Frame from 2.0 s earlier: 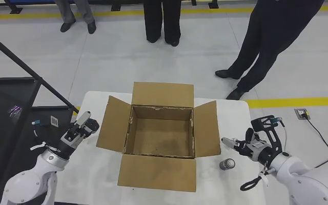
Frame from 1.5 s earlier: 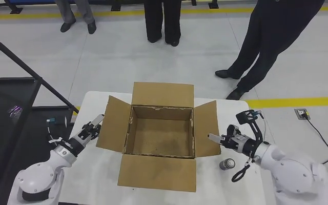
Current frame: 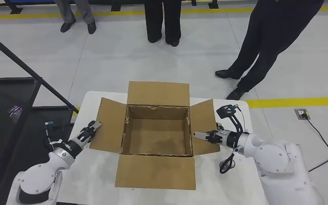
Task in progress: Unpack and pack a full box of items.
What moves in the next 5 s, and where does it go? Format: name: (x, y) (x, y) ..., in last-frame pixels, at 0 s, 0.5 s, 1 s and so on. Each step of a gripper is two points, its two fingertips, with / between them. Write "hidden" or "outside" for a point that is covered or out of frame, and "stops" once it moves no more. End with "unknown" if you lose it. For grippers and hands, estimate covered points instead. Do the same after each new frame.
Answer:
purple spray can: (227, 165) (227, 165) (227, 165) (227, 165) (227, 165) (227, 165) (227, 165) (227, 164) (223, 146) (218, 128) (185, 122)
robot's left gripper: (100, 122)/(100, 122) (94, 126)/(97, 120) (82, 121)/(78, 110) (85, 119)/(72, 112) (86, 120)/(73, 113) (87, 122)/(73, 114) (87, 122)/(73, 114) (87, 122)/(73, 114) (87, 122)/(73, 114) (86, 123)/(74, 115) (85, 125)/(73, 116)
robot's right gripper: (194, 135)/(213, 127) (198, 135)/(218, 128) (201, 134)/(222, 128) (213, 148)/(239, 136) (214, 152)/(241, 139) (219, 162)/(244, 150) (216, 169)/(237, 156) (218, 167)/(232, 159) (227, 156)/(233, 152) (230, 128)/(239, 123) (172, 123)/(180, 116)

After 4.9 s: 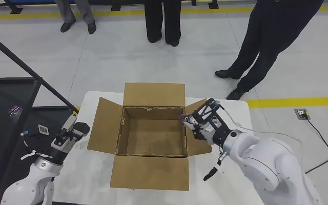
purple spray can: (190, 120) (167, 130) (152, 135) stops
small clear bottle: hidden hidden (232, 143) (232, 143) hidden hidden hidden (233, 143) (236, 130) (215, 113) (186, 125)
robot's right gripper: (184, 122)/(192, 115) (150, 132)/(155, 126) (147, 136)/(152, 130) (141, 142)/(157, 125) (141, 142)/(162, 119) (206, 127)/(237, 115) (222, 141)/(248, 135) (226, 143)/(239, 140) (235, 129)/(242, 128) (202, 114)/(210, 109) (163, 131)/(168, 126)

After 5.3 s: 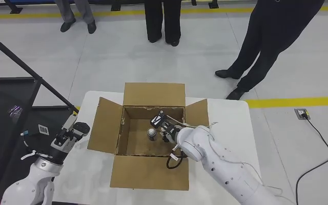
robot's left gripper: (85, 124)/(73, 116) (85, 124)/(73, 116) (77, 125)/(67, 115) (98, 130)/(95, 121) (113, 135)/(114, 127) (121, 138)/(125, 130) (125, 138)/(130, 130) (126, 139)/(131, 130) (115, 133)/(117, 124) (101, 171)/(100, 160) (117, 171)/(119, 160)
robot's right gripper: (161, 133)/(166, 127) (160, 135)/(166, 128) (152, 138)/(173, 119) (178, 133)/(204, 115) (196, 129)/(219, 121) (194, 134)/(202, 123) (164, 142)/(170, 129) (155, 143)/(165, 131) (156, 140)/(166, 125) (160, 133)/(171, 119) (177, 108)/(188, 105)

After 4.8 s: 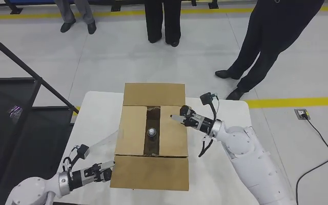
cardboard box: (152, 136) (152, 136) (153, 125) (152, 124) (152, 132) stops
robot's left gripper: (111, 172)/(113, 162) (119, 169)/(118, 158) (118, 162)/(109, 149) (119, 157)/(109, 142) (119, 150)/(109, 134) (122, 142)/(116, 127) (124, 137)/(121, 124) (126, 132)/(127, 121) (125, 129)/(124, 117) (103, 118)/(93, 106) (94, 117)/(78, 104)
robot's right gripper: (171, 116)/(182, 109) (181, 100)/(194, 101) (178, 95)/(190, 98) (181, 92)/(186, 96) (188, 95)/(186, 96) (180, 102)/(179, 100) (174, 113)/(177, 114) (172, 116)/(174, 119) (171, 123)/(173, 126) stops

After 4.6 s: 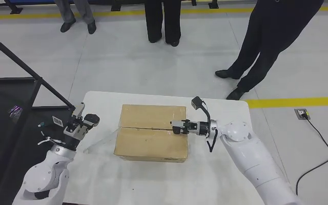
clear tape strip: (101, 141) (101, 141) (101, 141) (99, 140) (88, 135) (81, 132) (88, 136) (88, 132) (90, 122) (97, 114) (106, 110)
robot's left gripper: (95, 116)/(81, 103) (93, 121)/(75, 108) (103, 151)/(83, 139) (110, 140)/(93, 126) (97, 126)/(76, 117) (87, 126)/(68, 118) (88, 136)/(74, 127) (89, 129)/(72, 121) (89, 119)/(72, 113) (98, 113)/(83, 108) (111, 112)/(101, 109)
robot's right gripper: (171, 122)/(174, 127) (171, 122)/(174, 127) (171, 122)/(174, 127) (171, 122)/(174, 127) (171, 122)/(174, 127) (171, 122)/(174, 127) (171, 122)/(174, 127) (171, 122)/(174, 127) (173, 123)/(175, 127) (176, 125)/(178, 129) (177, 127)/(178, 130)

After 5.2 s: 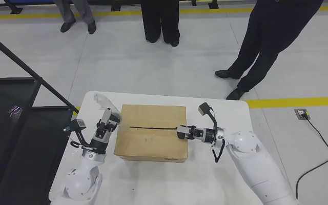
clear tape strip: (112, 111) (141, 118) (150, 134) (152, 136) stops
robot's left gripper: (116, 113)/(108, 110) (128, 114)/(125, 110) (128, 113)/(125, 108) (114, 114)/(104, 109) (110, 115)/(98, 111) (107, 116)/(94, 112) (111, 118)/(98, 114) (111, 118)/(99, 113) (110, 119)/(97, 115) (108, 119)/(94, 116) (108, 119)/(94, 116)
robot's right gripper: (177, 128)/(178, 131) (173, 132)/(176, 131) (166, 133)/(175, 128) (177, 139)/(186, 136) (172, 143)/(183, 146) (167, 135)/(179, 140) (168, 134)/(177, 139) (168, 140)/(178, 145) (167, 144)/(176, 148) (166, 133)/(176, 142) (167, 131)/(178, 140)

